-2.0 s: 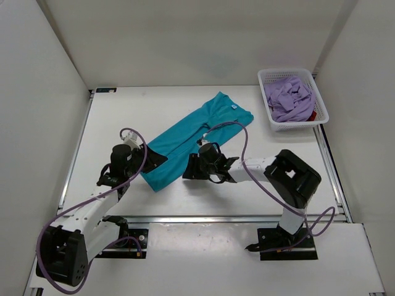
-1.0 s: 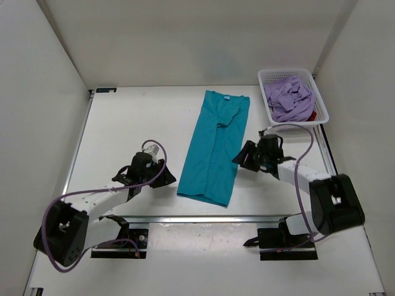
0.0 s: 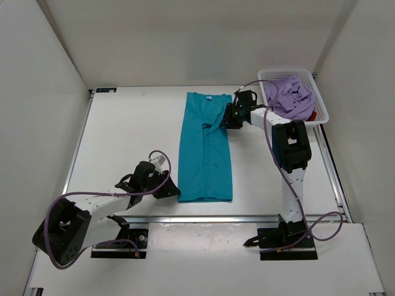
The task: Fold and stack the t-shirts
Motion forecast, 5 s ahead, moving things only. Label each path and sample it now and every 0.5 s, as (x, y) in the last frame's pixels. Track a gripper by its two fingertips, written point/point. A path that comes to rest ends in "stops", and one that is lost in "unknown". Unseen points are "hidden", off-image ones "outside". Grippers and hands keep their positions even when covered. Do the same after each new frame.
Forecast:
teal t-shirt: (206, 149) (206, 149) (205, 149) (205, 151) (206, 139) (207, 134) (207, 132) (207, 132) (207, 132) (207, 132) (203, 145)
robot's left gripper: (176, 193)/(180, 192) (177, 195)/(181, 194) (179, 197)/(182, 197) (178, 203)/(178, 203) (182, 156)/(182, 156) (182, 141)/(182, 141) (178, 137)/(181, 134) (188, 164)/(191, 162) (182, 167)/(188, 163) (180, 166)/(184, 164) (178, 170)/(178, 170)
robot's right gripper: (221, 125)/(227, 127) (229, 172)/(236, 173) (229, 194)/(233, 195) (227, 203)/(229, 203) (230, 157)/(232, 158) (230, 135)/(232, 135) (229, 127)/(236, 130) (224, 157)/(225, 157) (229, 165)/(234, 167) (229, 163)/(232, 164) (228, 168)/(229, 168)

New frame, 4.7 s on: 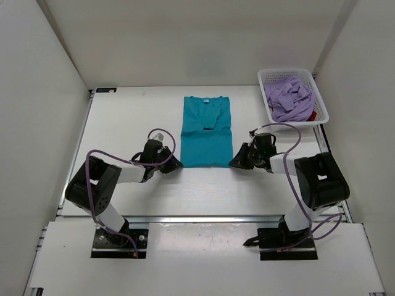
teal t-shirt: (207, 132) (200, 153) (196, 148) (196, 137) (197, 135) stops
robot's left gripper: (181, 165)/(182, 165) (174, 184)/(174, 184) (167, 150)/(167, 150) (166, 126)/(167, 125) (167, 115)/(170, 112) (168, 124)/(174, 119) (176, 119)/(176, 119) stops
robot's right gripper: (229, 164)/(230, 164) (225, 182)/(227, 183) (222, 142)/(223, 142) (216, 116)/(218, 117) (216, 113)/(222, 114) (214, 109)/(220, 110) (216, 103)/(218, 104) (220, 116)/(226, 117) (237, 115)/(244, 117) (221, 126)/(226, 128) (219, 111)/(223, 113)

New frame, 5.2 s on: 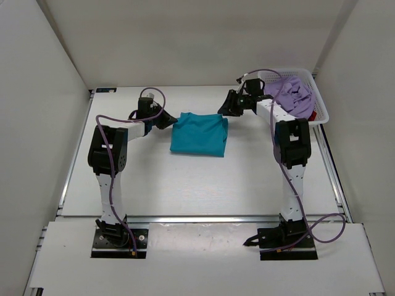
teal t-shirt: (199, 134) (200, 135) (204, 136) (209, 133) (208, 135) (206, 138) (199, 146) (199, 146) (197, 144) (198, 144) (203, 143)
robot's left gripper: (177, 120)/(177, 120) (177, 120)/(177, 120) (182, 115)/(182, 115) (195, 110)/(196, 109) (185, 109)/(187, 107) (195, 137)/(197, 136) (182, 162)/(184, 159) (183, 133)/(185, 130) (177, 131)/(179, 128) (160, 141)/(167, 135) (184, 142)/(184, 142)
robot's right gripper: (218, 113)/(223, 114) (219, 117)/(220, 118) (229, 118)/(231, 118) (238, 128)/(239, 129) (237, 126)/(240, 128) (223, 142)/(225, 142) (222, 141)/(223, 142) (218, 152)/(220, 153) (225, 162)/(226, 162) (218, 172)/(225, 174) (219, 172)/(226, 174)

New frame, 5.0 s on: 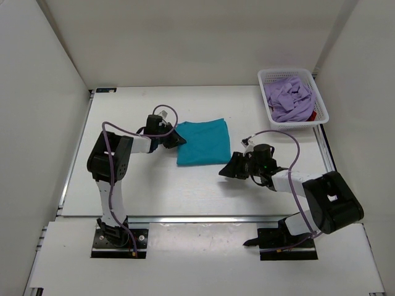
teal t-shirt: (203, 143) (163, 130) (103, 118) (105, 105) stops
purple t-shirt: (291, 100) (291, 100) (291, 100) (291, 100) (291, 100) (291, 100) (291, 100) (291, 100) (290, 100) (277, 86) (244, 114)
robot's left gripper: (185, 142)/(185, 142) (139, 116)/(139, 116) (104, 130)/(104, 130) (104, 116)/(104, 114) (104, 134)/(104, 131) (173, 123)/(173, 123) (188, 165)/(189, 165) (185, 164)/(186, 163) (185, 164)/(186, 163) (179, 158)/(180, 157) (171, 159)/(175, 157)
robot's right gripper: (219, 172)/(225, 174) (218, 174)/(224, 175) (215, 179)/(221, 179) (214, 177)/(220, 178) (211, 175)/(216, 176) (226, 129)/(227, 130) (295, 93)/(297, 94) (284, 88)/(293, 92) (283, 88)/(284, 89) (283, 7)/(285, 7) (269, 28)/(270, 27)

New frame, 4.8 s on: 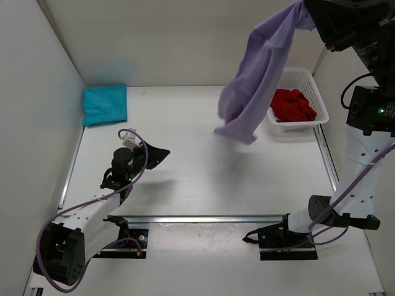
purple t-shirt: (258, 75) (225, 169) (224, 181) (228, 178) (224, 174) (208, 133) (185, 108) (191, 123) (205, 133) (203, 138) (201, 143)
robot's left gripper: (168, 152)/(169, 151) (171, 166)/(179, 164) (178, 187)/(189, 189) (196, 187)/(200, 189) (196, 183)/(196, 183) (157, 101)/(157, 101) (130, 77)/(130, 77) (114, 81)/(114, 81) (143, 119)/(143, 119) (139, 115)/(144, 111) (125, 164)/(128, 159)
robot's right gripper: outside (240, 88)/(241, 89) (258, 78)/(258, 78) (254, 86)/(255, 86) (253, 87)/(254, 87) (252, 70)/(253, 70) (270, 79)/(271, 79) (287, 38)/(288, 37) (245, 79)/(246, 80) (246, 54)/(250, 55) (197, 106)/(199, 106)

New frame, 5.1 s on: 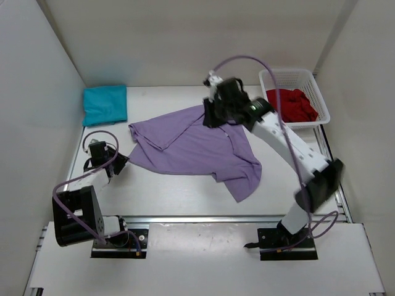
purple t-shirt: (201, 143) (201, 143) (201, 143) (201, 143) (201, 143) (208, 132) (196, 139) (197, 153) (190, 106) (196, 80) (196, 104)
robot's left gripper: (124, 164)/(128, 158) (129, 156)/(130, 156) (144, 147)/(144, 147) (150, 151)/(150, 151) (152, 151)/(152, 151) (134, 93)/(134, 93) (81, 53)/(81, 53) (113, 106)/(113, 106) (121, 66)/(121, 66) (92, 50)/(92, 50) (123, 153)/(123, 153)
robot's right gripper: (204, 122)/(206, 122) (230, 158)/(234, 157) (240, 195)/(247, 196) (239, 199)/(248, 201) (239, 195)/(240, 196) (274, 112)/(276, 113) (256, 61)/(259, 60) (261, 68)/(263, 67) (265, 38)/(267, 39) (286, 12)/(288, 12) (257, 166)/(259, 167)

